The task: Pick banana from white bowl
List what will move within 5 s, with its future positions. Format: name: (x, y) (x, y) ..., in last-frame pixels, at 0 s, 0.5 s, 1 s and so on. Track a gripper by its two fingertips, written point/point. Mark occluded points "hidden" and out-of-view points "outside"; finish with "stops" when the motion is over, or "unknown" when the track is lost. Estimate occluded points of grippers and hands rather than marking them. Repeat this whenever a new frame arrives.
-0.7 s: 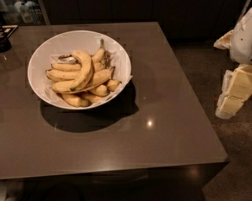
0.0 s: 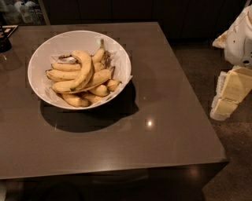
robot gripper: (217, 117)/(214, 44) (202, 113)/(204, 41) (188, 108)/(194, 38) (166, 98)/(177, 30) (143, 83)/(158, 19) (128, 74)/(148, 13) (114, 65)/(149, 18) (101, 58)/(152, 24) (93, 60)/(144, 27) (87, 63)/(138, 31) (77, 63)/(129, 35)

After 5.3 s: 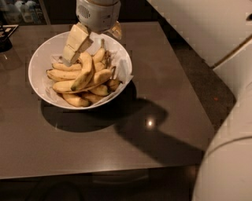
curved yellow banana: (83, 68) (83, 68) (83, 68) (83, 68) (83, 68) (85, 66) (86, 64) (88, 63) (91, 61) (107, 63) (125, 66)
robot gripper: (67, 64)/(119, 38) (59, 68)/(112, 43) (62, 72)/(108, 55) (65, 74)/(107, 56) (71, 74)/(108, 57) (76, 71)/(103, 57) (81, 68)/(99, 57) (85, 65)/(97, 56) (88, 63)/(100, 53) (103, 65)/(115, 55) (121, 69)/(133, 58)

